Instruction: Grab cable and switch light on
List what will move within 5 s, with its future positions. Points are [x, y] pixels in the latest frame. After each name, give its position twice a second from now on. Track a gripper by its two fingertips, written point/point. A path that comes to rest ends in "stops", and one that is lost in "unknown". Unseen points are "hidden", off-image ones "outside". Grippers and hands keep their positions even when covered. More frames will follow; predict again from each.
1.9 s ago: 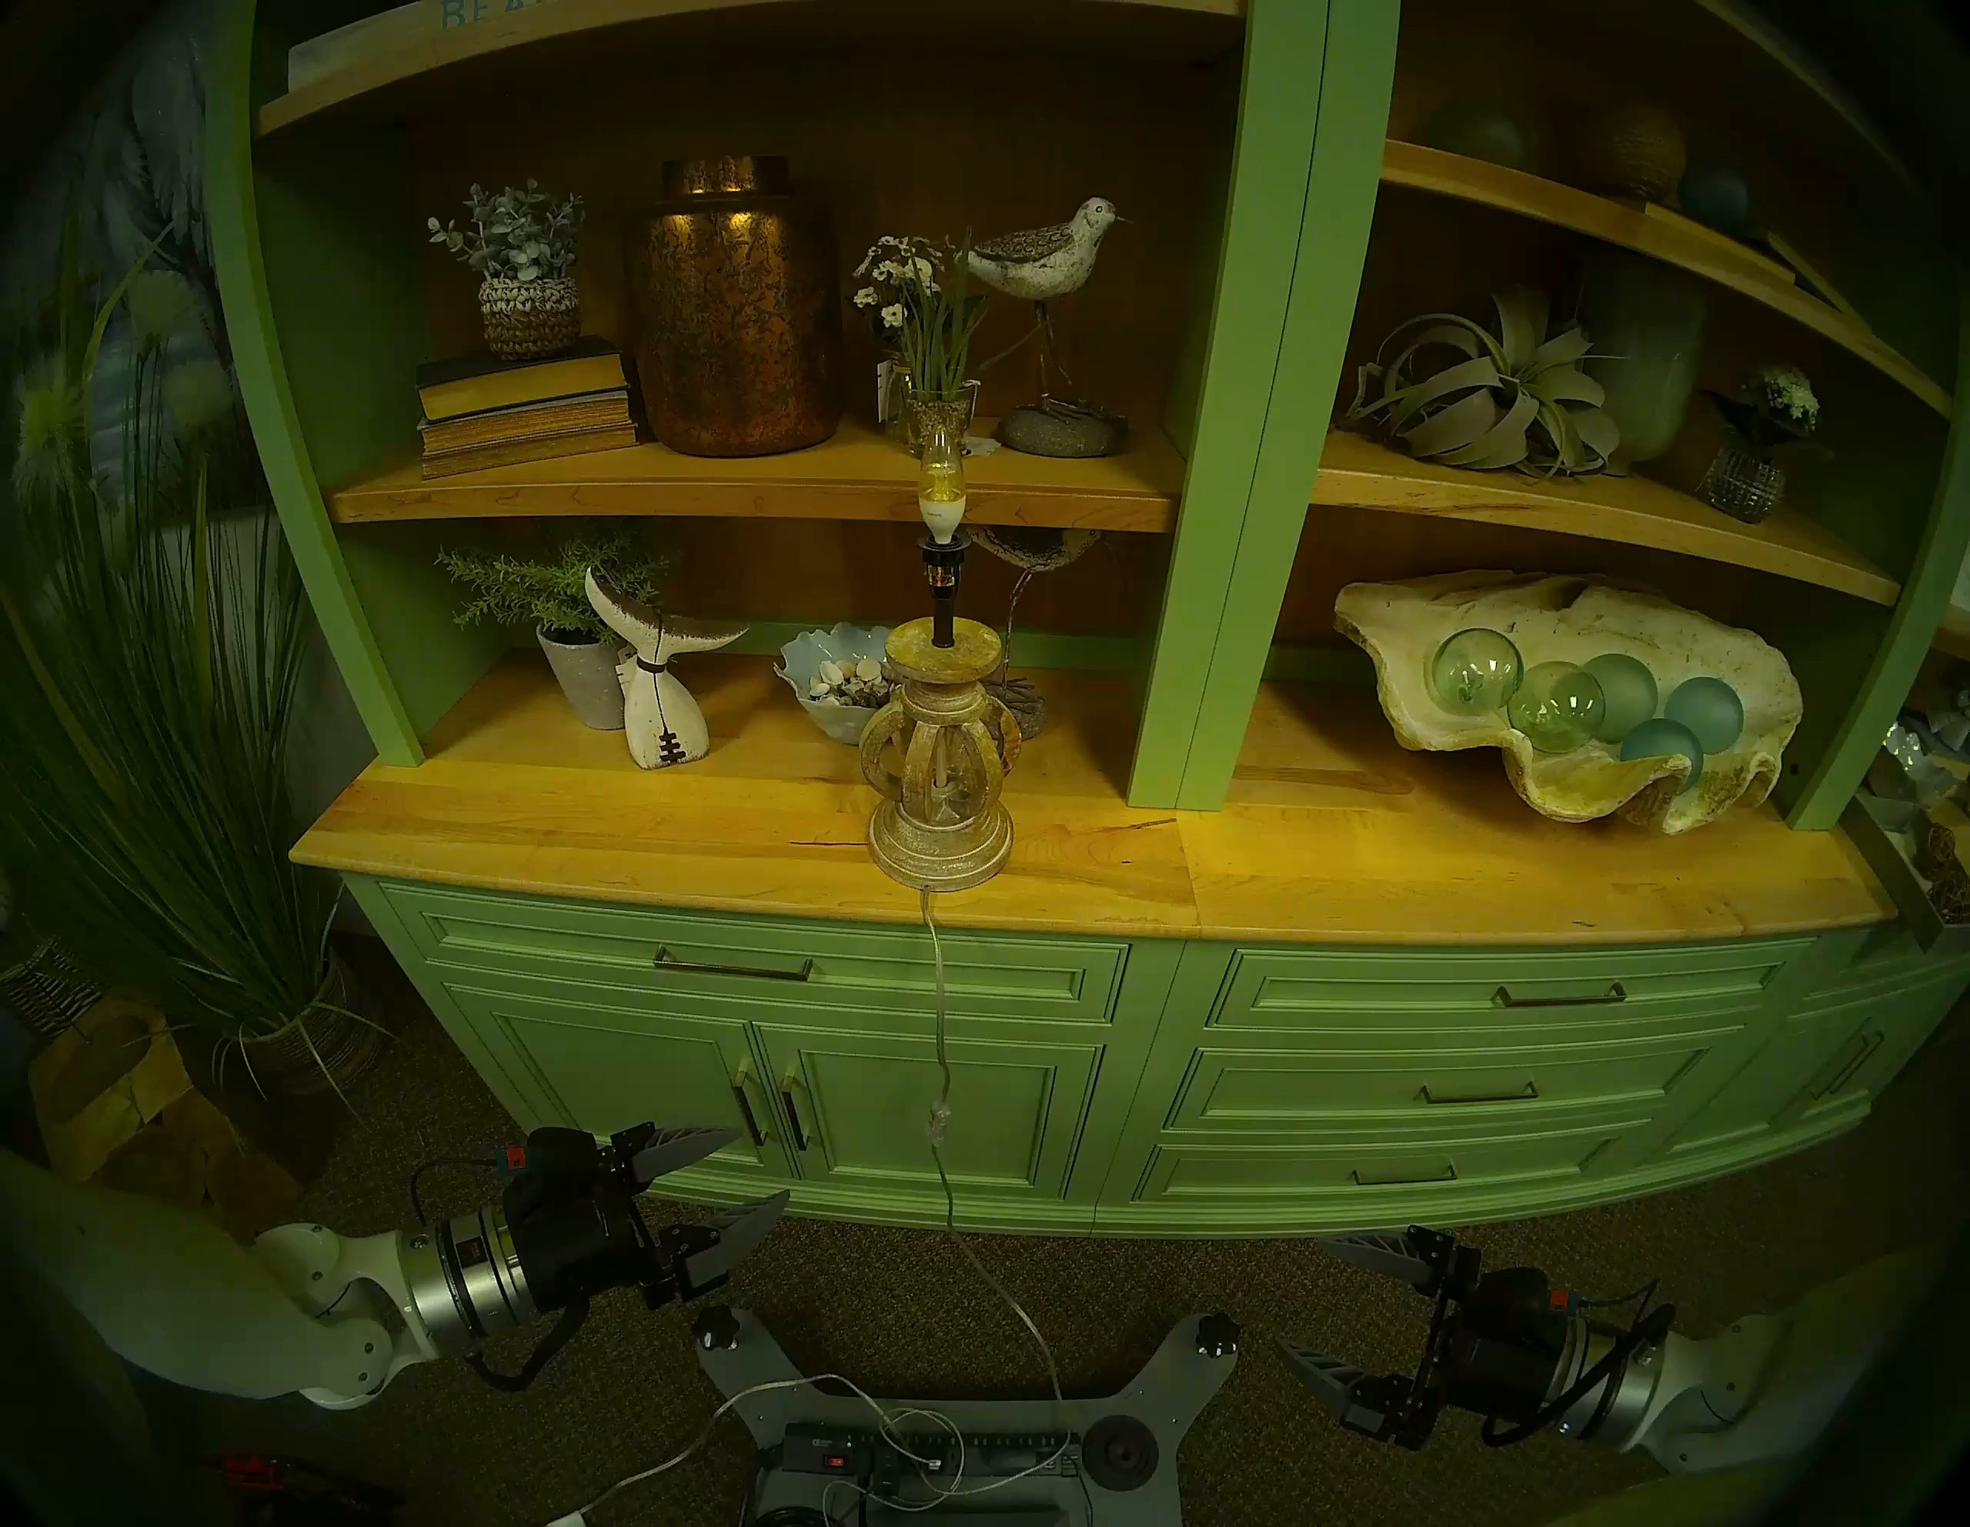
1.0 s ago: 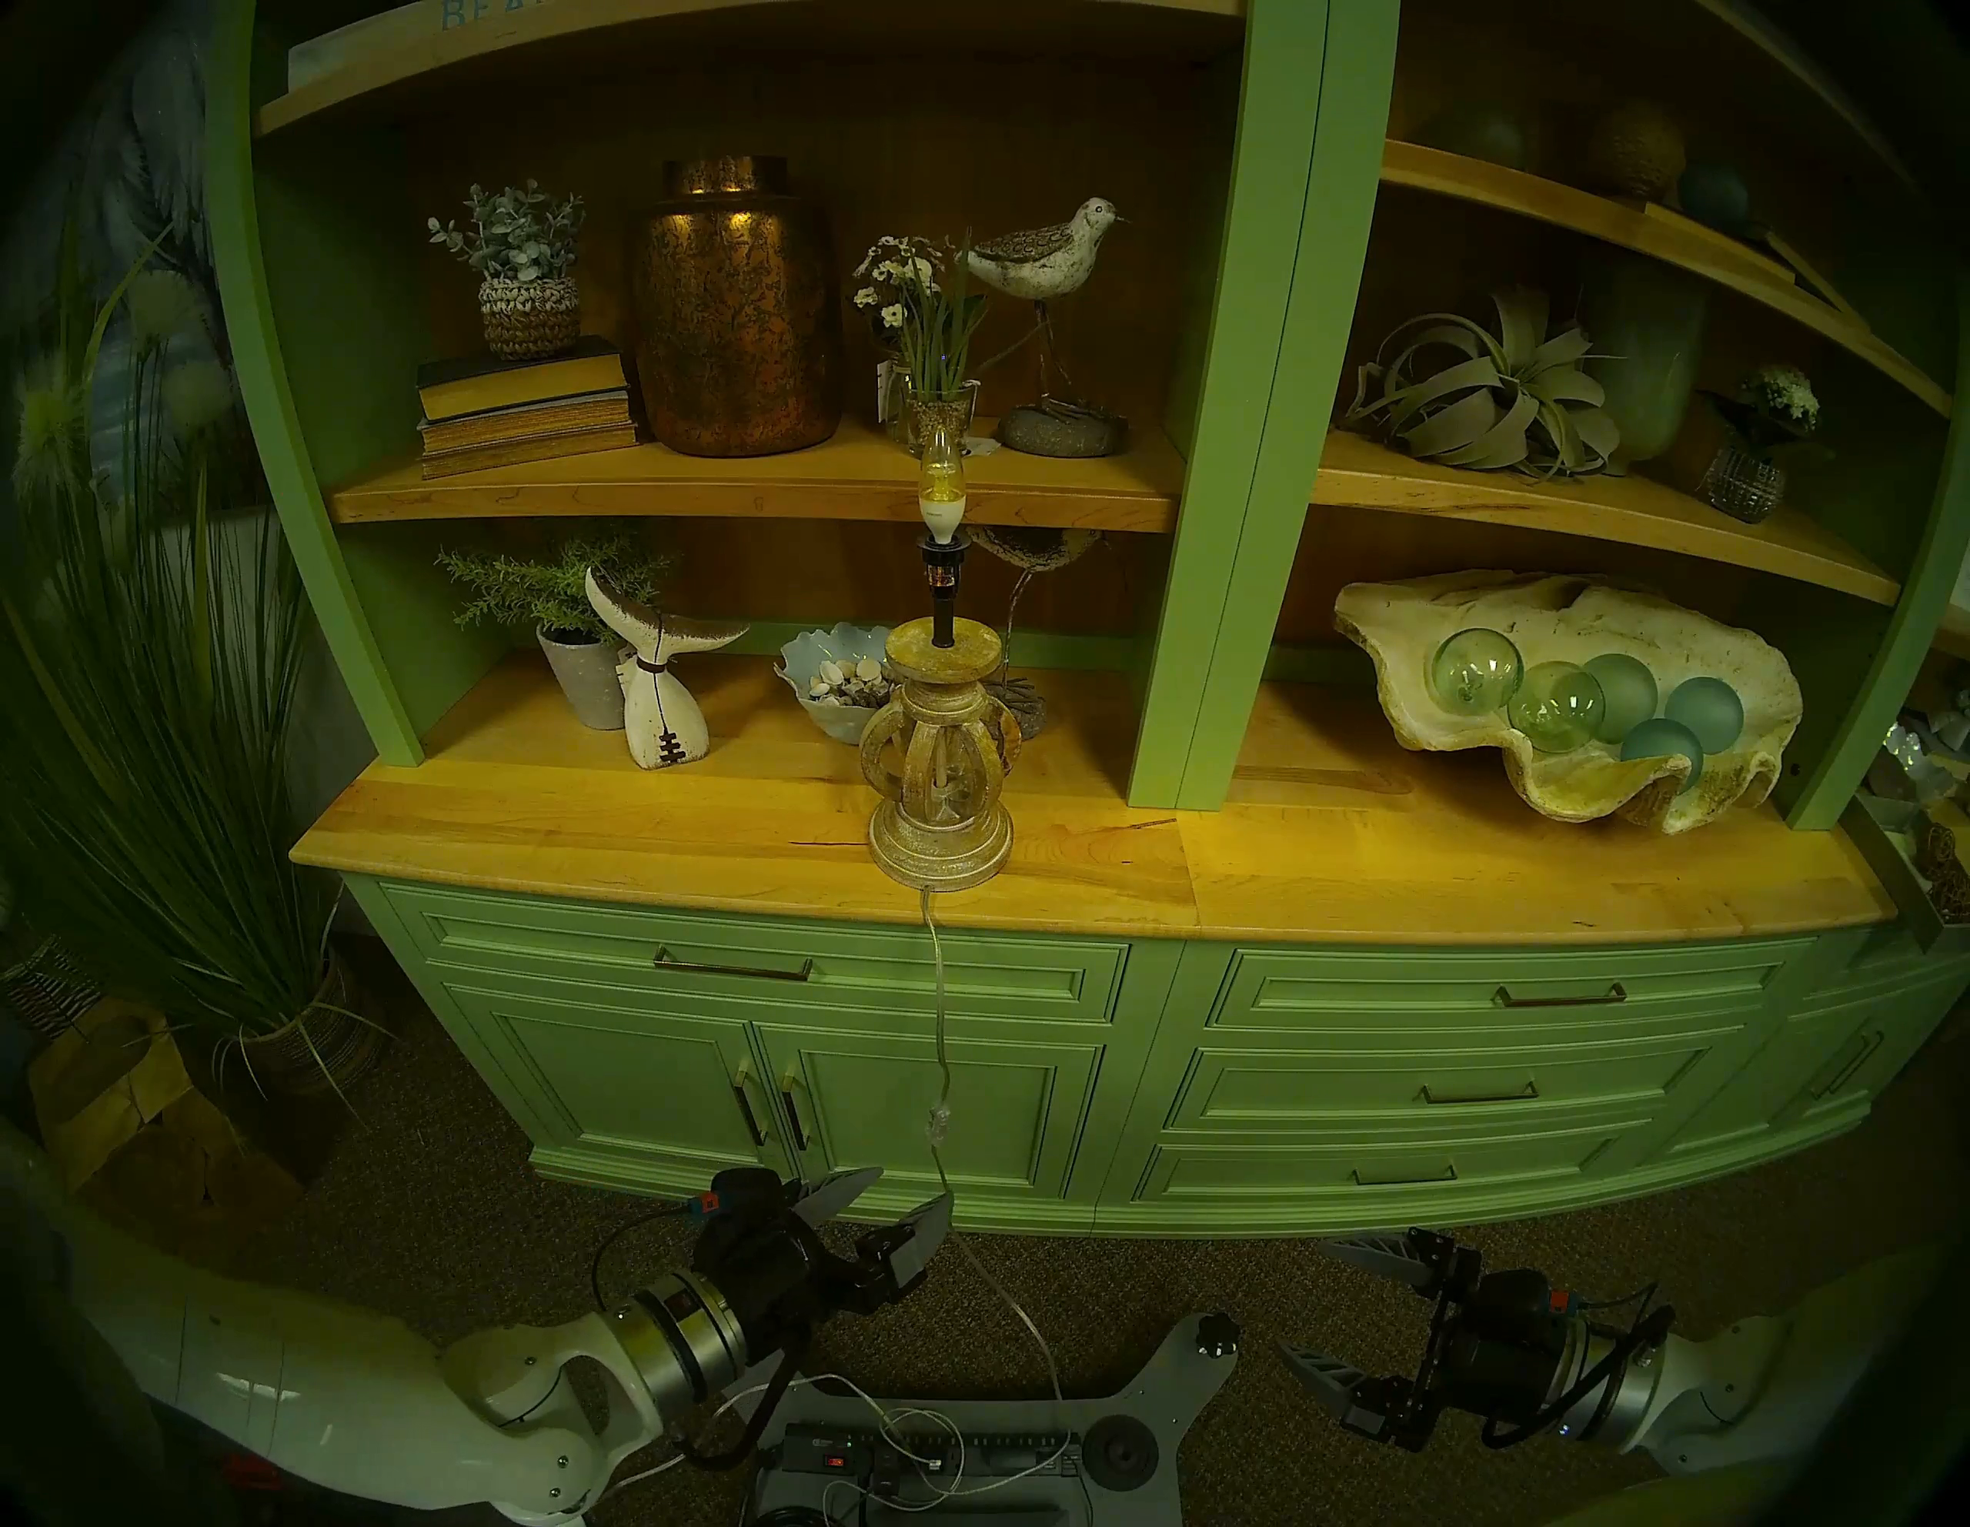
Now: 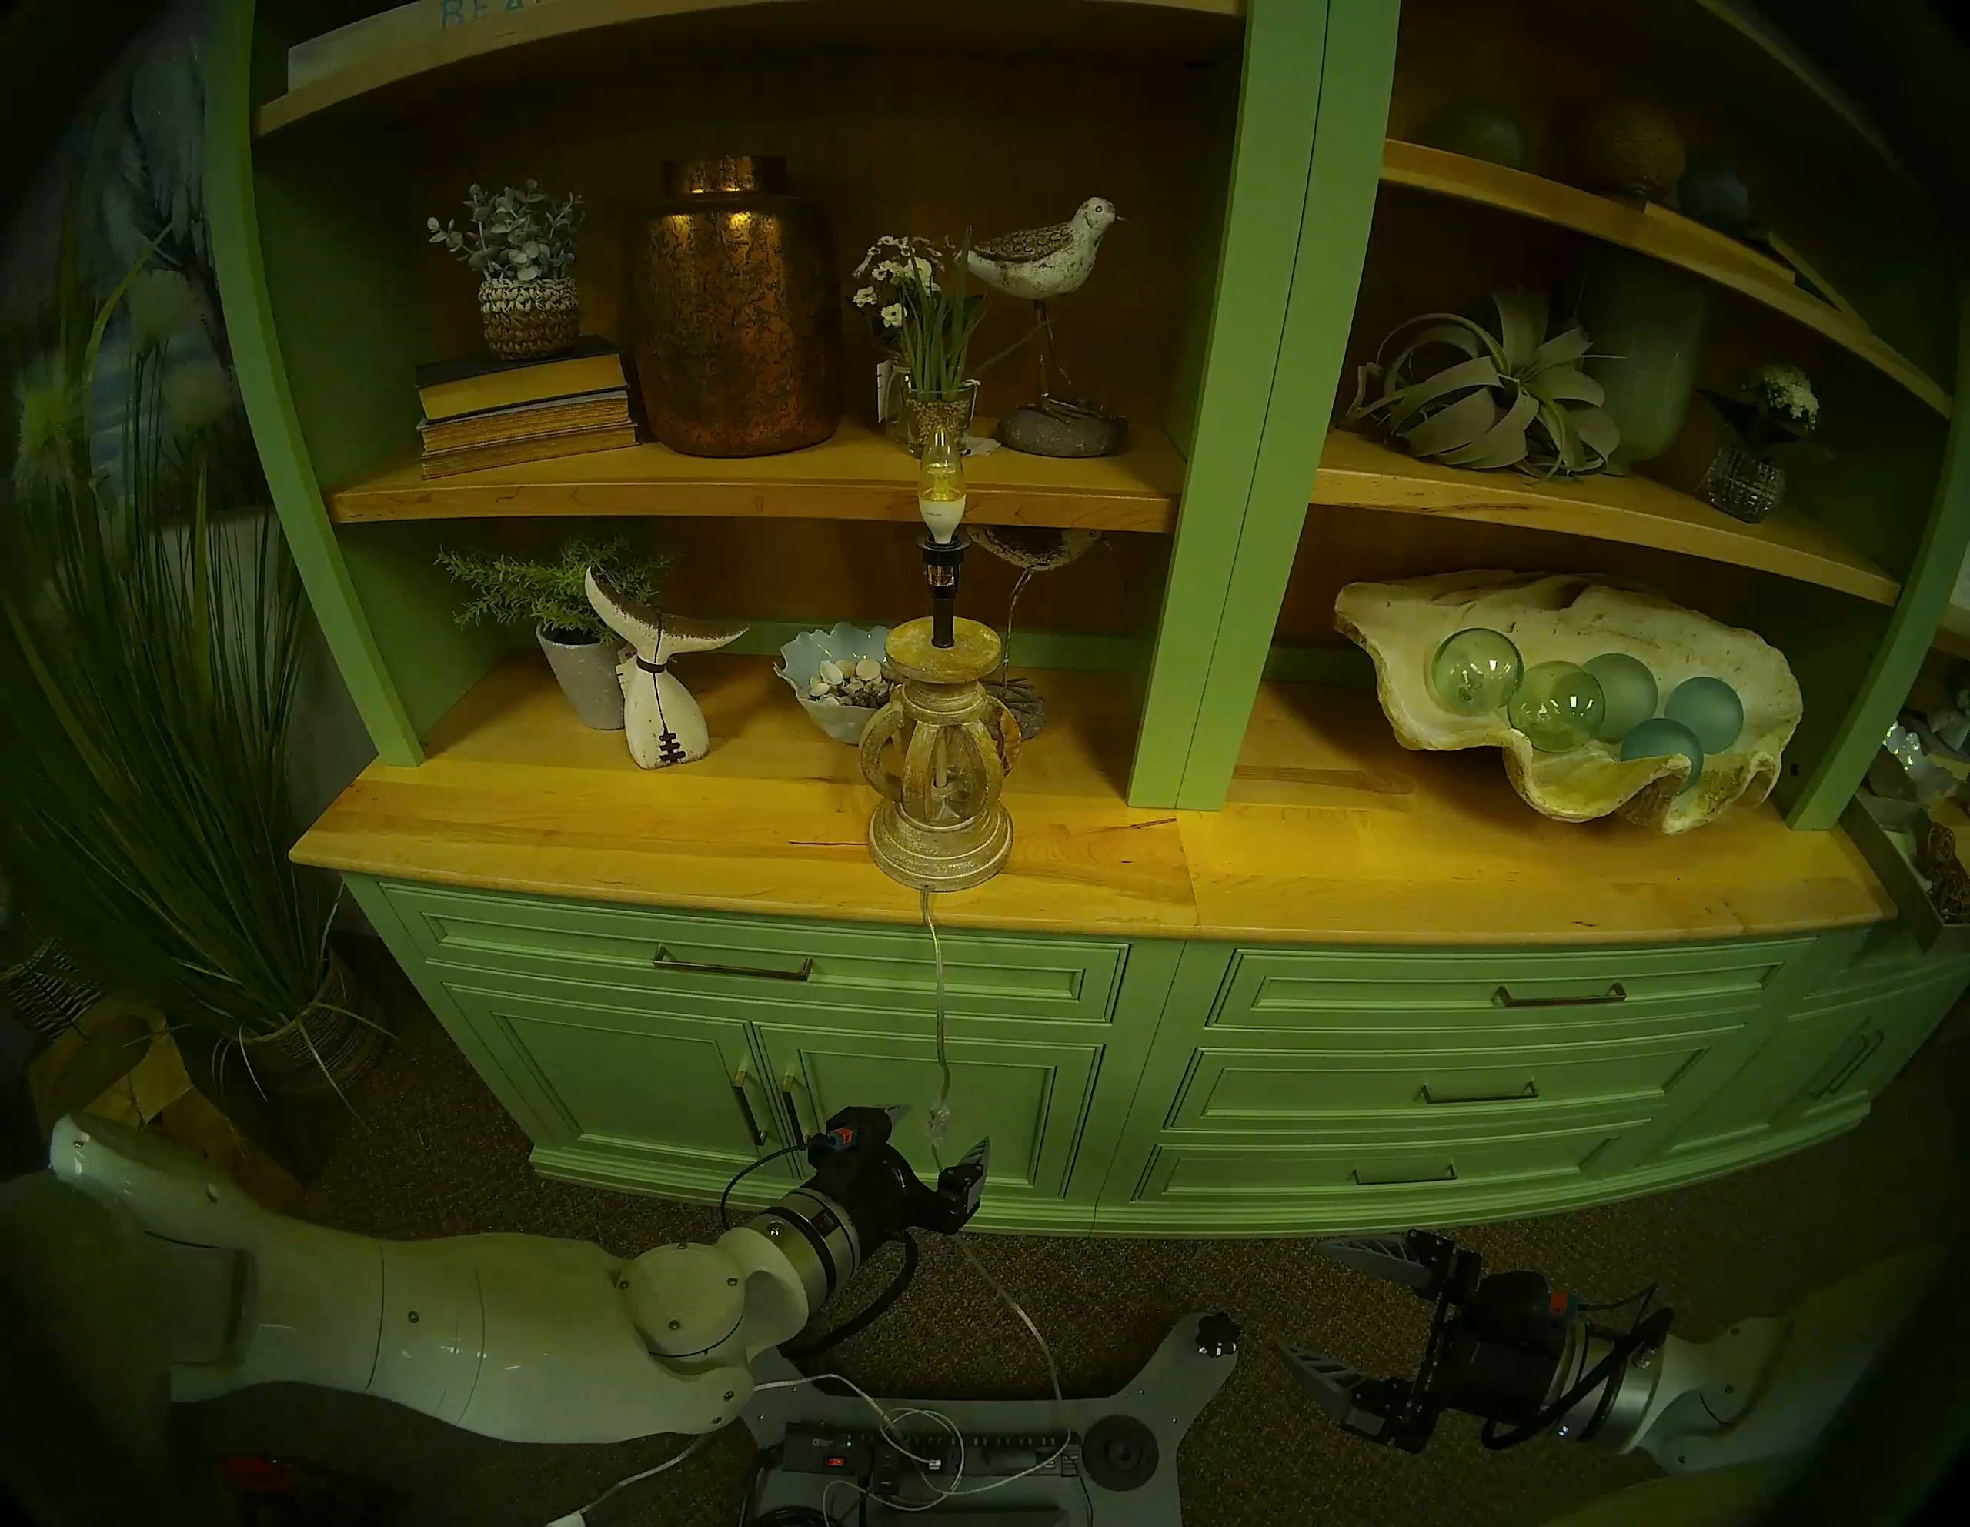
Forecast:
white lamp cord with inline switch: [939, 1114] [939, 1114] [939, 1114] [939, 1114] [942, 1113] [945, 1111] [906, 1108] [862, 1095] [866, 1065] [927, 1026] [938, 1029]
robot's left gripper: [888, 1131]/[962, 1163] [891, 1094]/[963, 1135] [886, 1072]/[960, 1106] [894, 1106]/[977, 1119] [848, 1099]/[928, 1105] [872, 1099]/[949, 1110] [842, 1085]/[919, 1102] [795, 1087]/[872, 1104] [861, 1074]/[864, 1075] [903, 1014]/[906, 1016] [899, 1015]/[902, 1017]

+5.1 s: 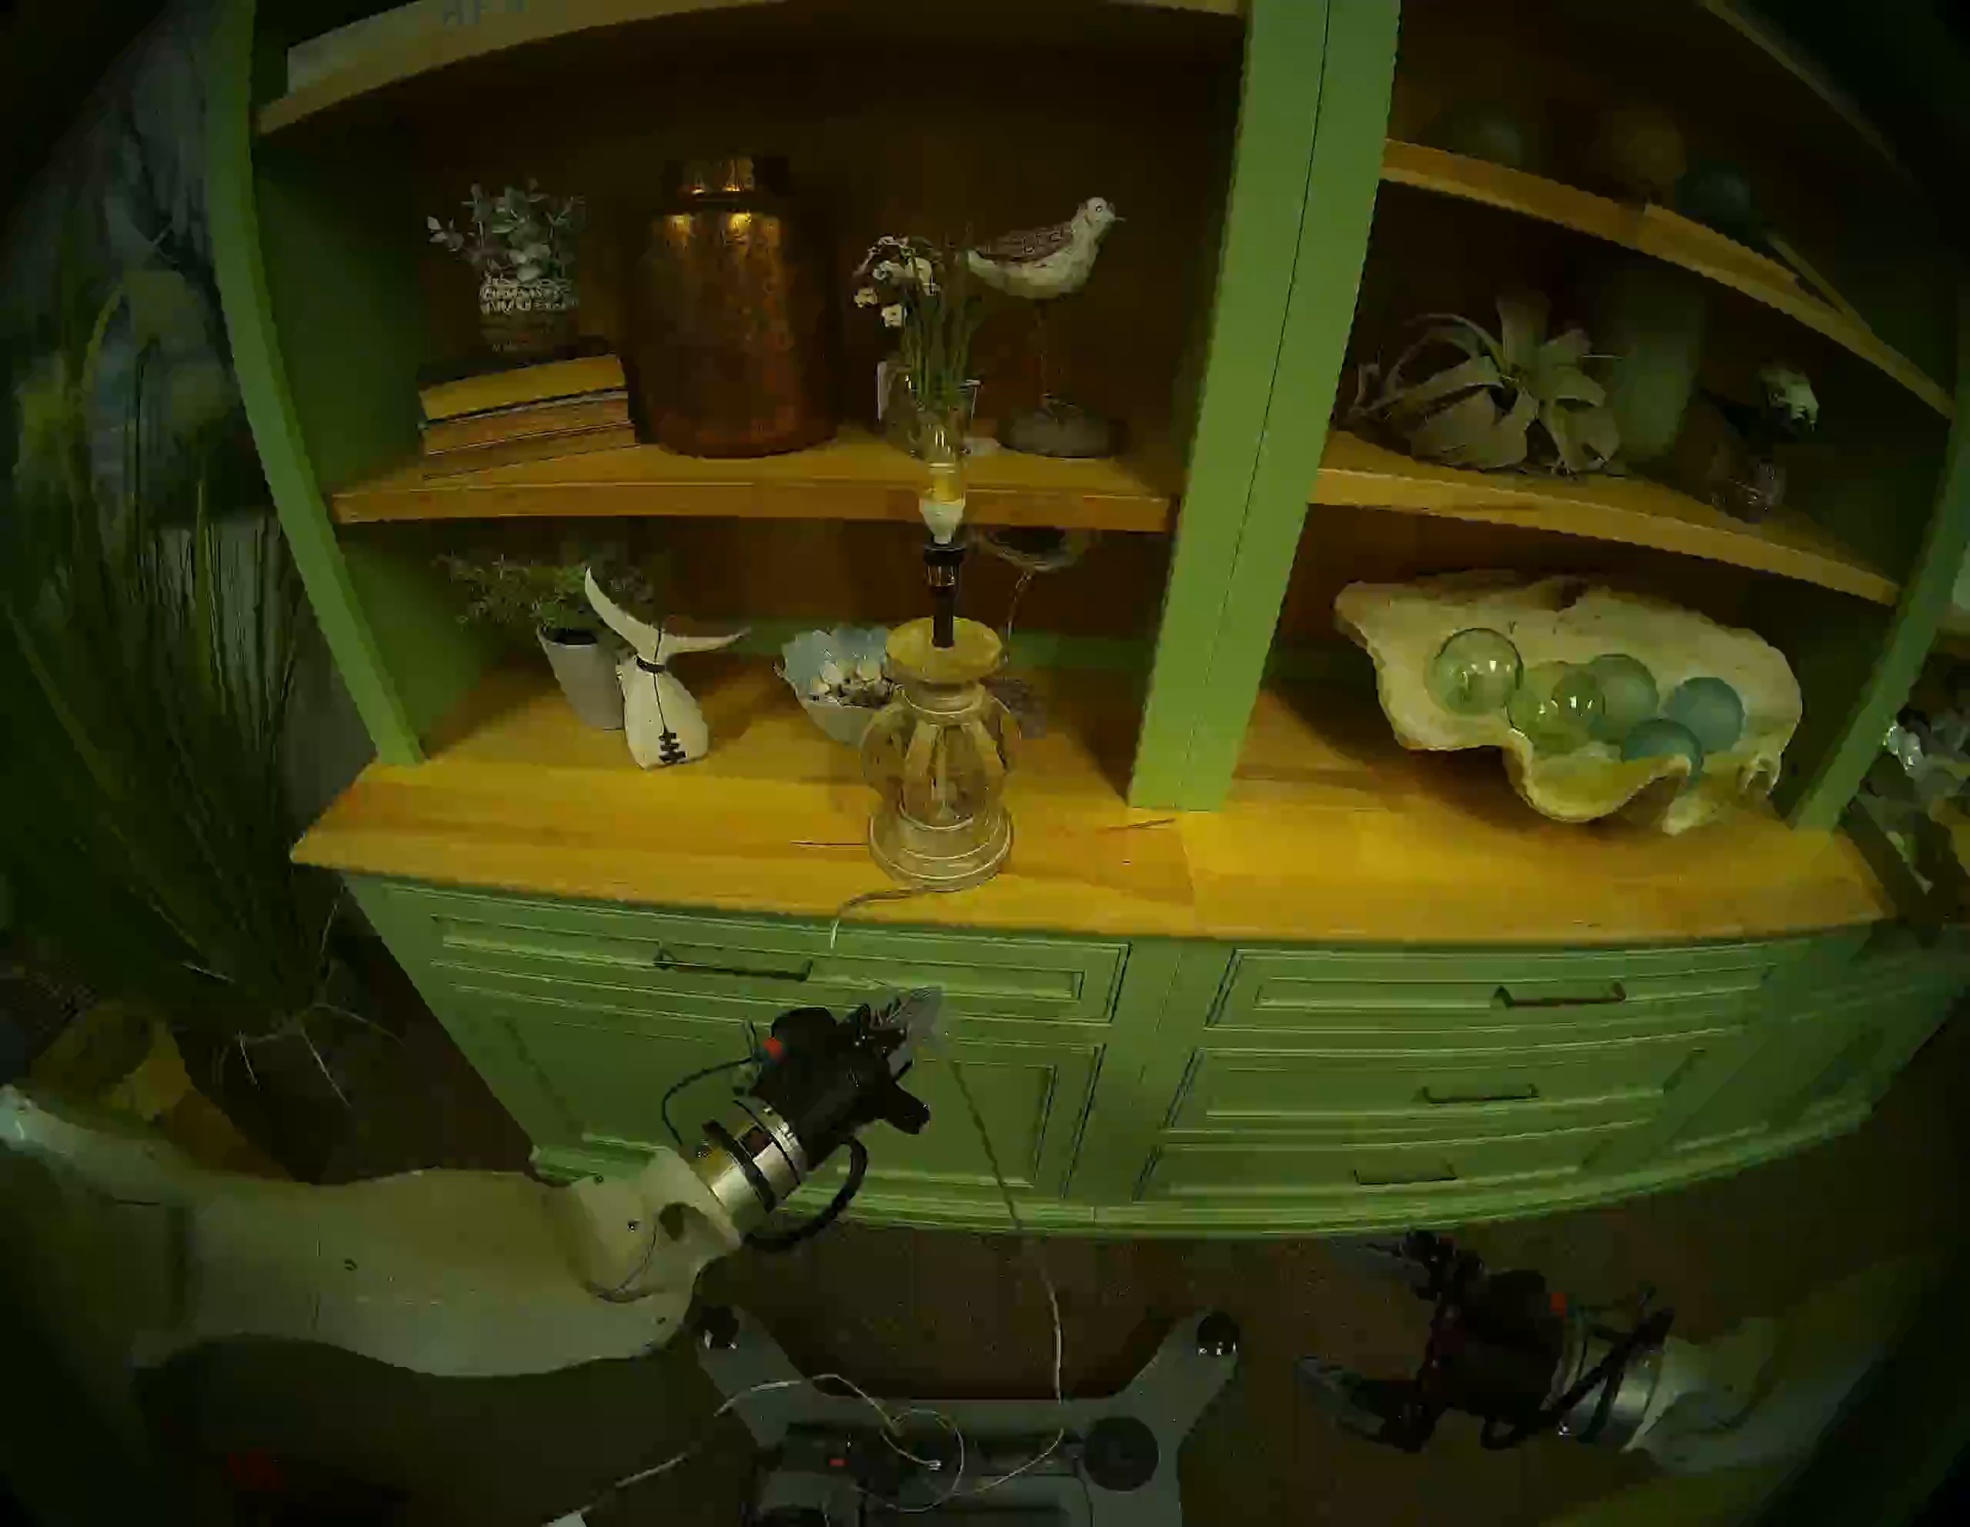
white lamp cord with inline switch: [939, 1031] [997, 1047] [969, 1051] [959, 1068] [944, 1054] [917, 1016] [895, 991] [893, 1022] [891, 1053] [914, 1082] [924, 1108]
robot's left gripper: [900, 1018]/[903, 1019] [960, 1030]/[962, 1032] [944, 1036]/[946, 1039] [909, 1043]/[911, 1046] [888, 1024]/[889, 1027] [862, 991]/[863, 995] [849, 955]/[851, 957] [912, 1090]/[912, 1094] [854, 1055]/[854, 1059] [887, 1027]/[886, 1031] [883, 1064]/[882, 1068]

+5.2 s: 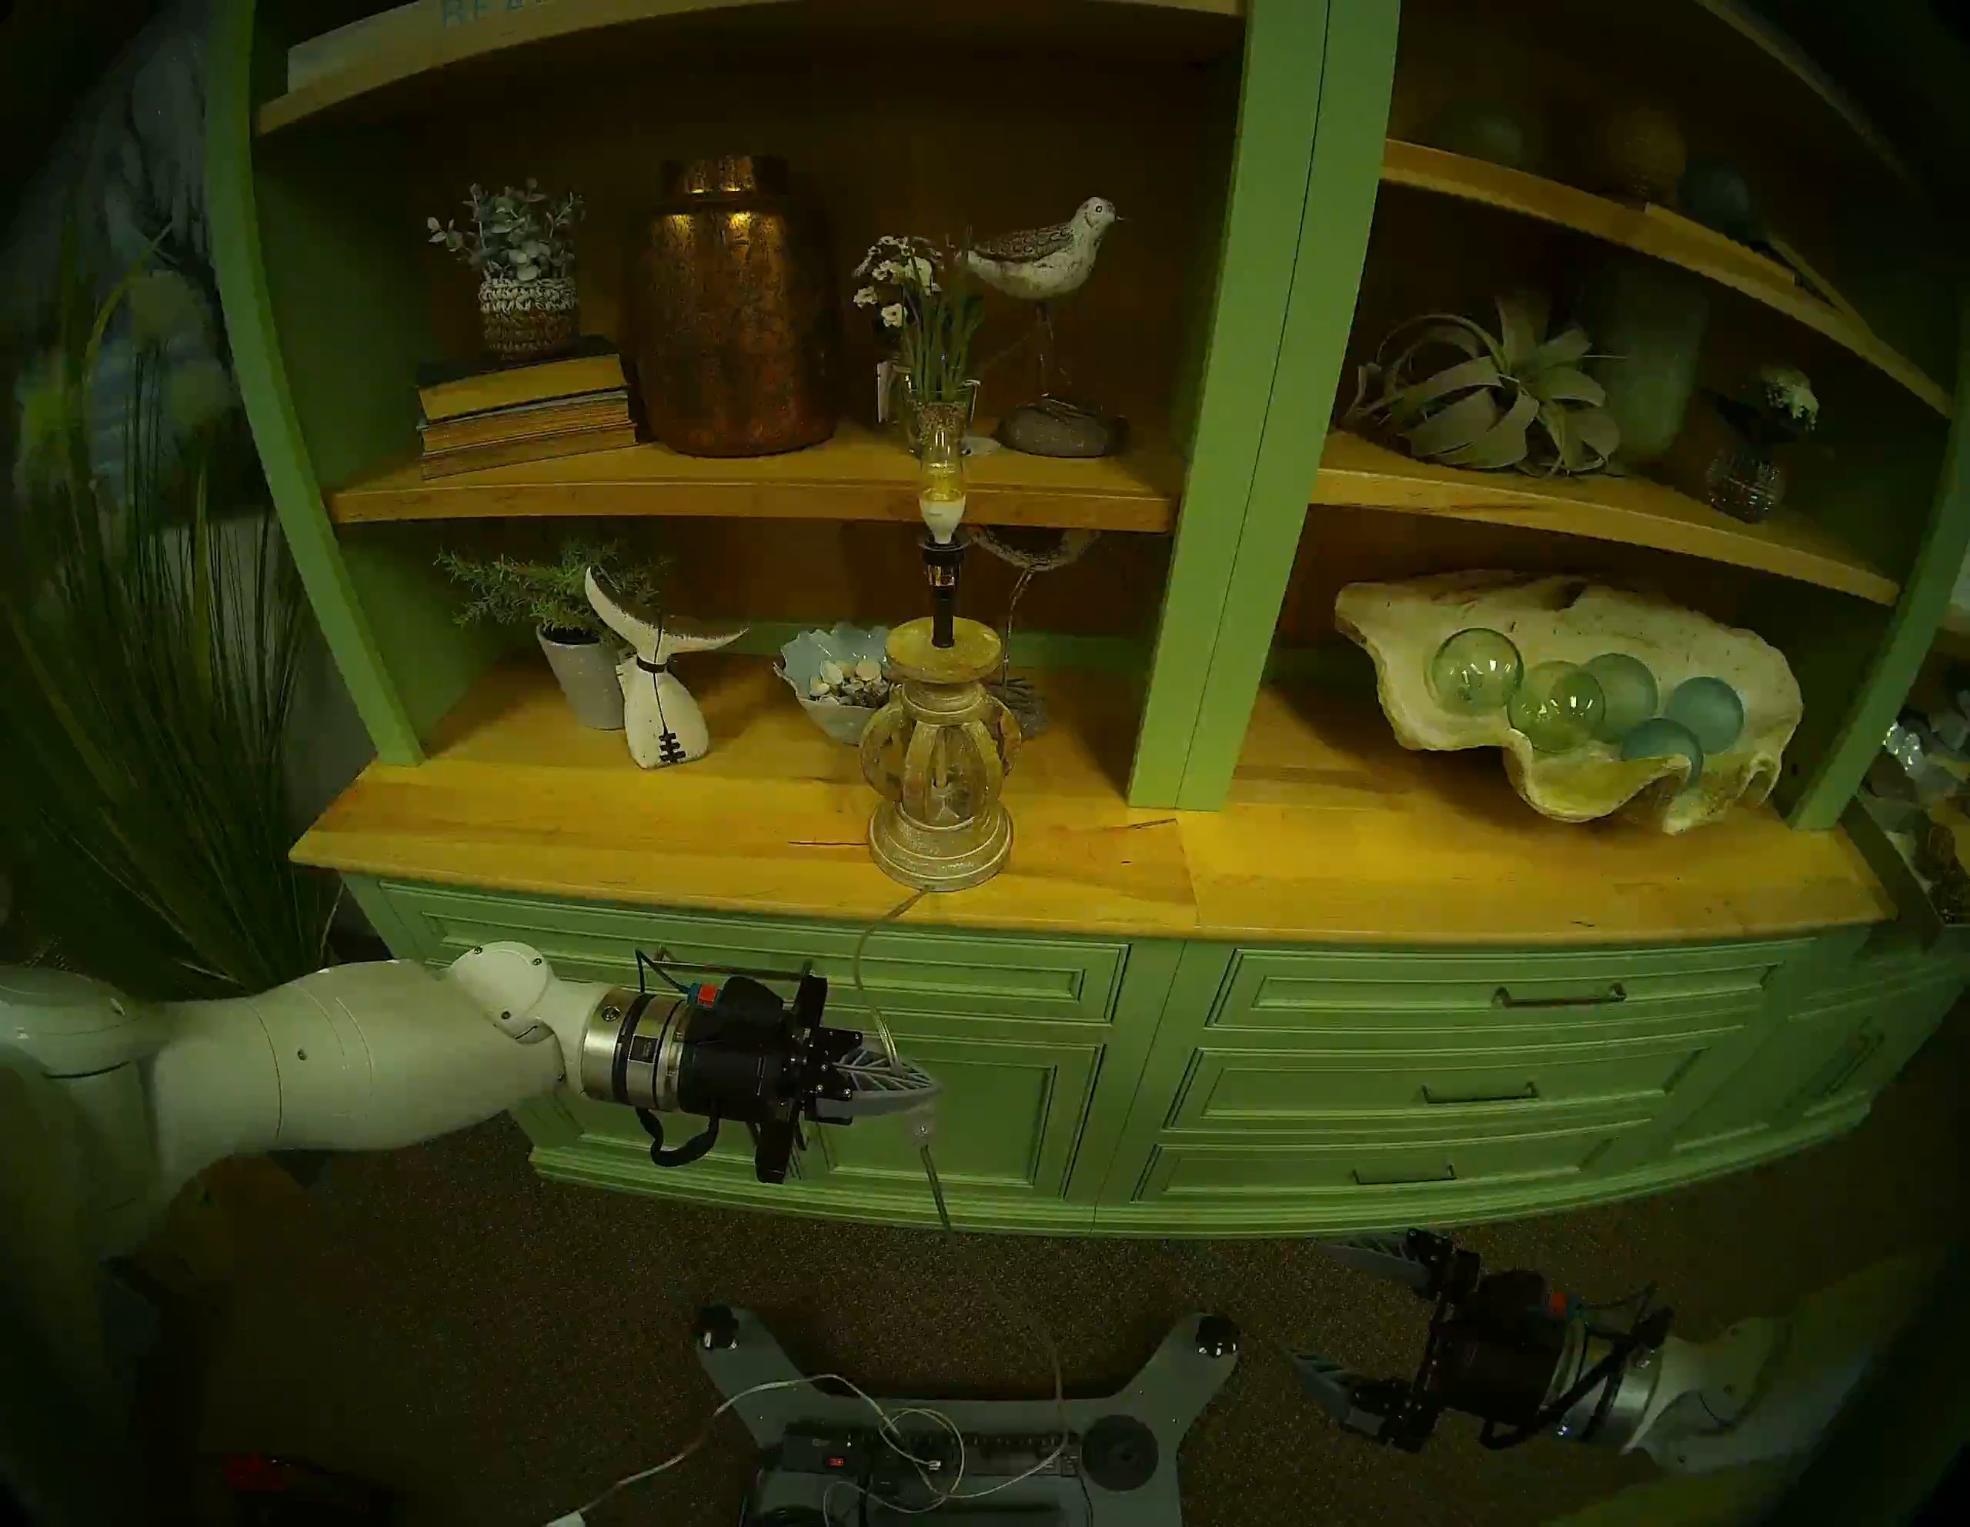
robot's right gripper: [1376, 1276]/[1344, 1371] [1376, 1276]/[1344, 1371] [1369, 1275]/[1338, 1372] [1279, 1210]/[1256, 1316] [1187, 1200]/[1172, 1313] [1102, 1154]/[1078, 1258] [1065, 1104]/[1031, 1191] [1027, 1062]/[993, 1143] [1019, 1067]/[995, 1152] [1117, 1025]/[1103, 1101] [1010, 1084]/[1003, 1160]

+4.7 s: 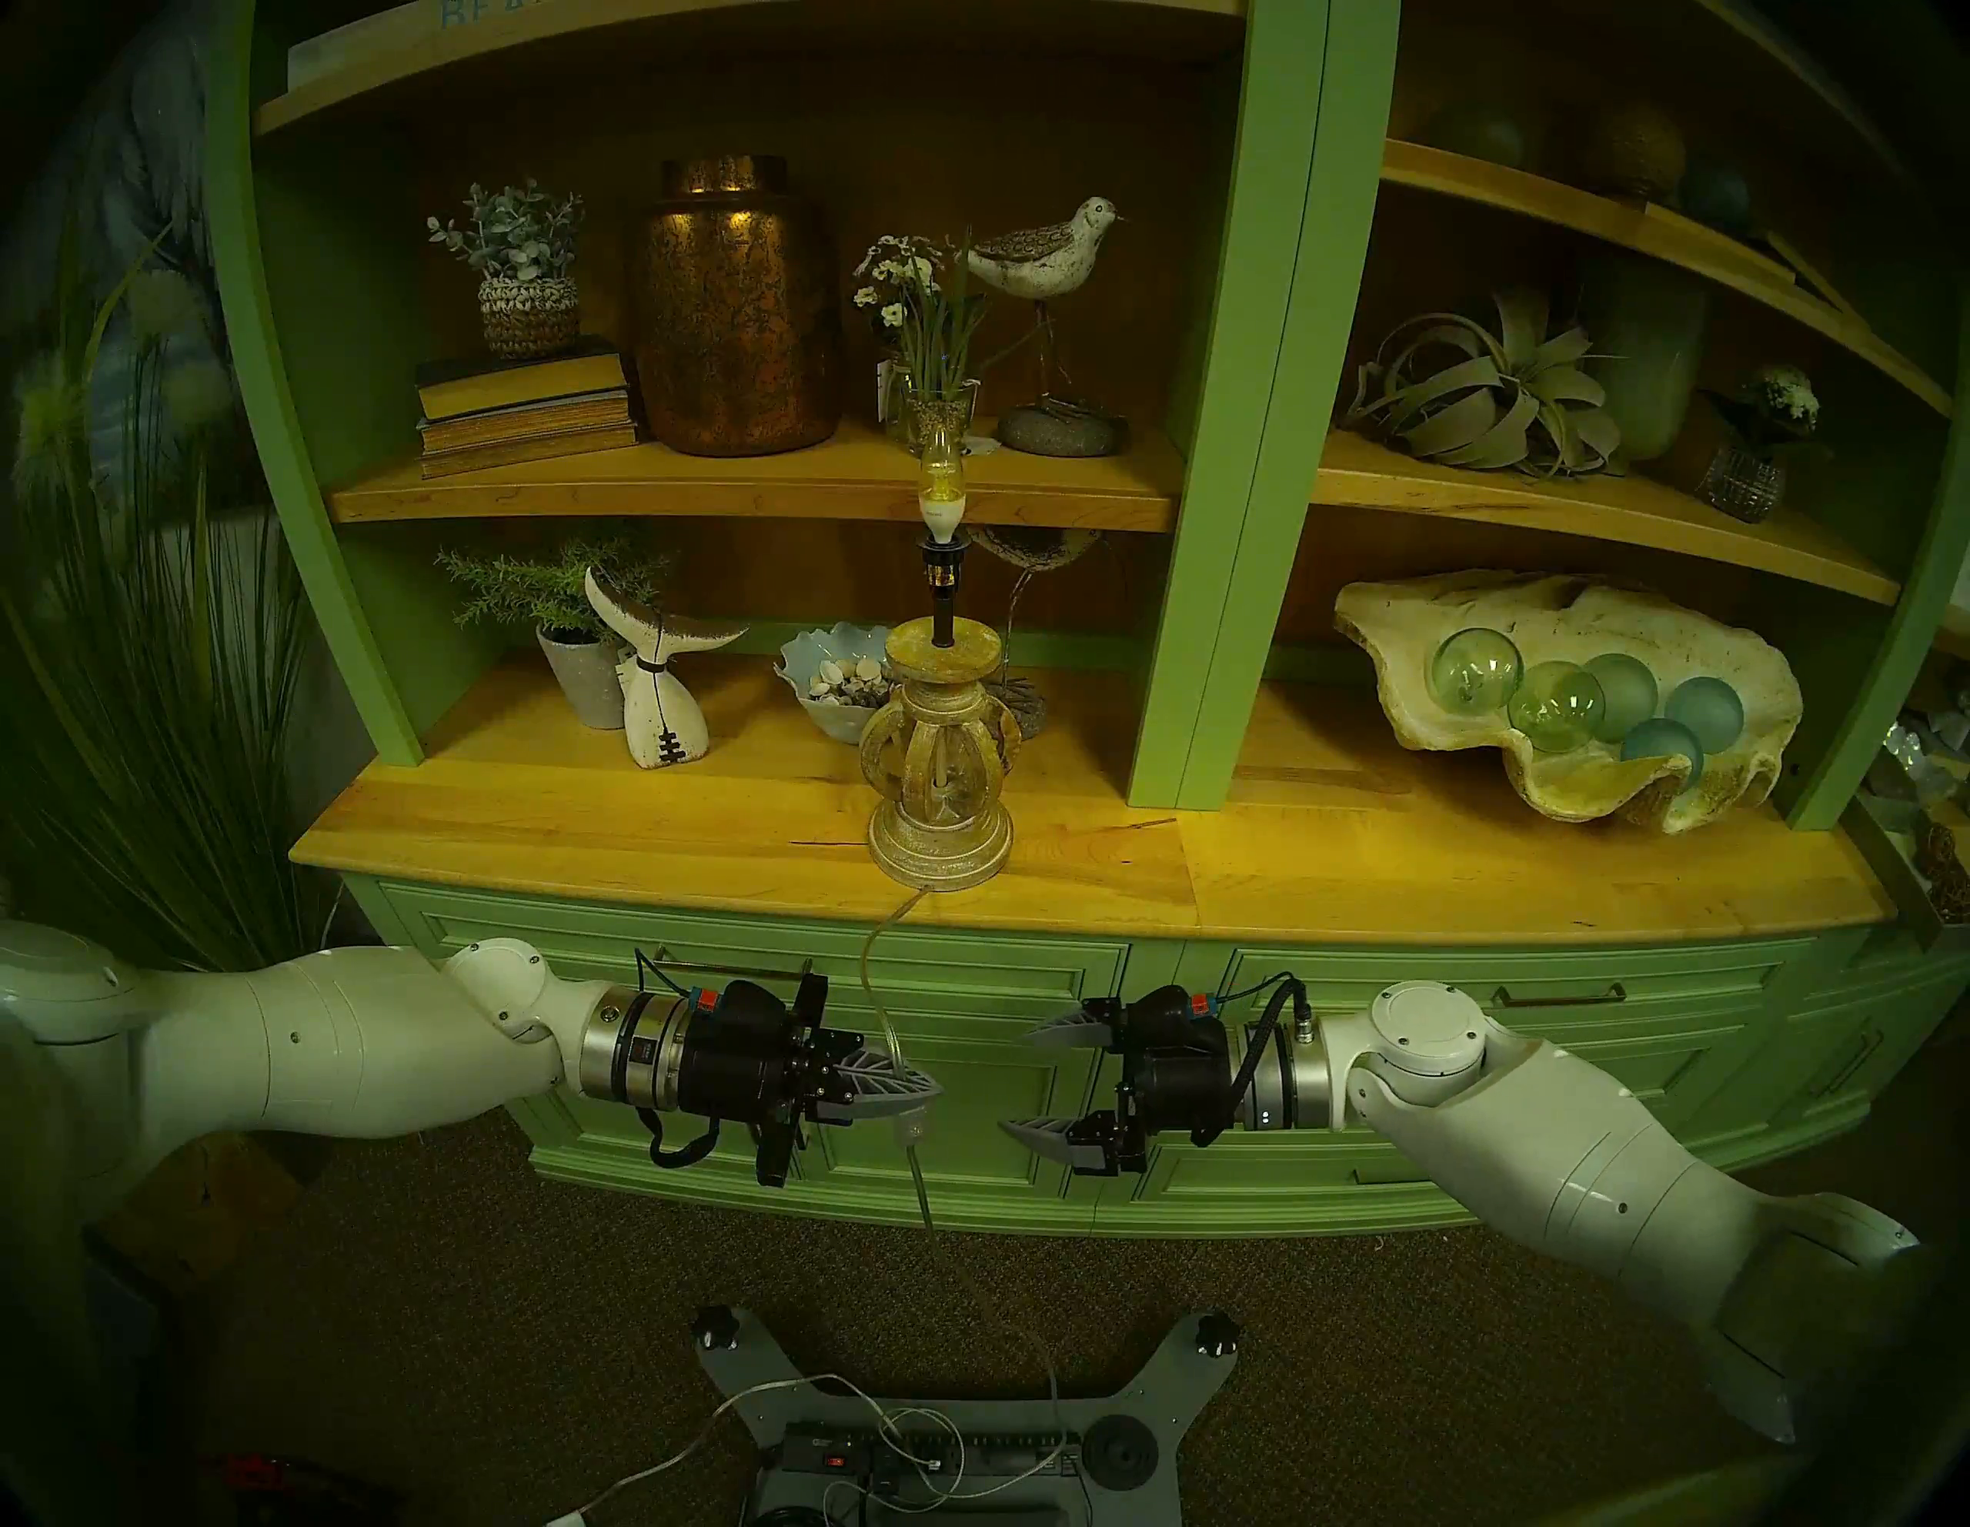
robot's right gripper: [1072, 1046]/[1062, 1123] [985, 1079]/[978, 1152] [951, 1057]/[951, 1130] [955, 1068]/[958, 1139] [938, 1078]/[941, 1146] [929, 1110]/[931, 1127] [961, 1067]/[968, 1139] [1069, 1108]/[1080, 1186] [1058, 1217]/[1062, 1307] [1125, 1254]/[1103, 1333] [1180, 1147]/[1141, 1221]

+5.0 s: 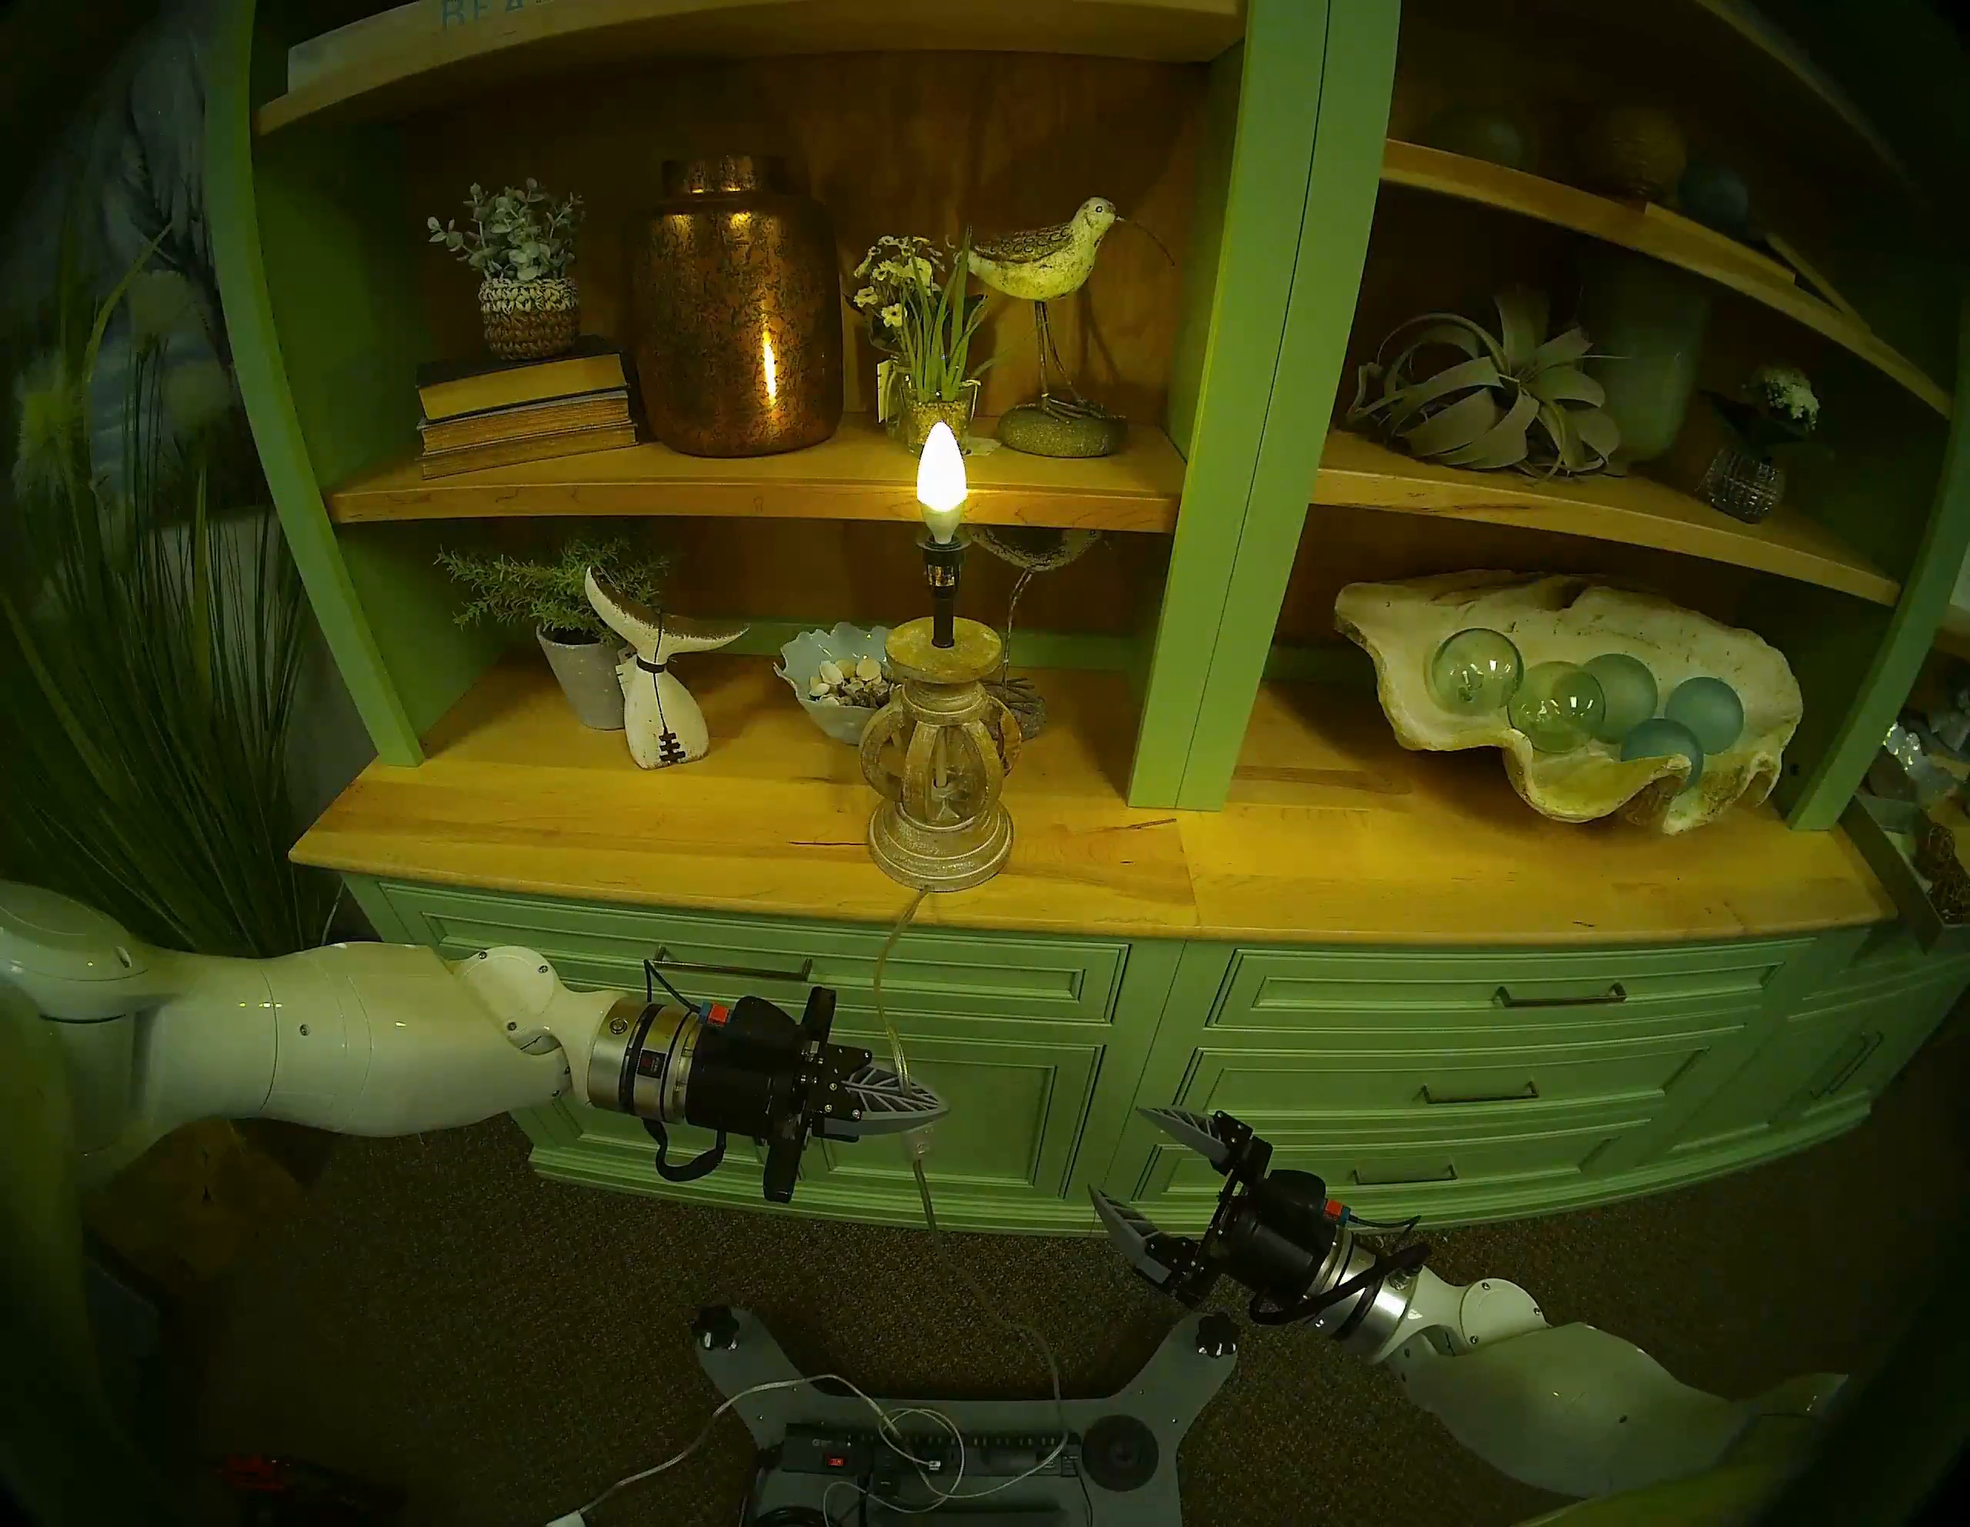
white lamp cord with inline switch: [914, 1136] [914, 1136] [912, 1136] [911, 1134] [926, 1133] [951, 1111] [917, 1130] [940, 1112] stops
robot's left gripper: [887, 1091]/[887, 1095] [887, 1093]/[887, 1096] [884, 1090]/[883, 1094] [883, 1087]/[882, 1091] [882, 1084]/[881, 1091] [845, 1156]/[811, 1254] [720, 1133]/[727, 1208] [740, 1167]/[760, 1244] [774, 1171]/[796, 1262] [788, 1166]/[801, 1271] [732, 1080]/[770, 1155]
robot's right gripper: [1180, 1147]/[1141, 1221] [1189, 1158]/[1140, 1236] [1190, 1160]/[1134, 1242] [1252, 1173]/[1182, 1228] [1384, 1207]/[1303, 1227] [1421, 1175]/[1330, 1193] [1404, 1168]/[1307, 1188] [1379, 1161]/[1281, 1185] stops

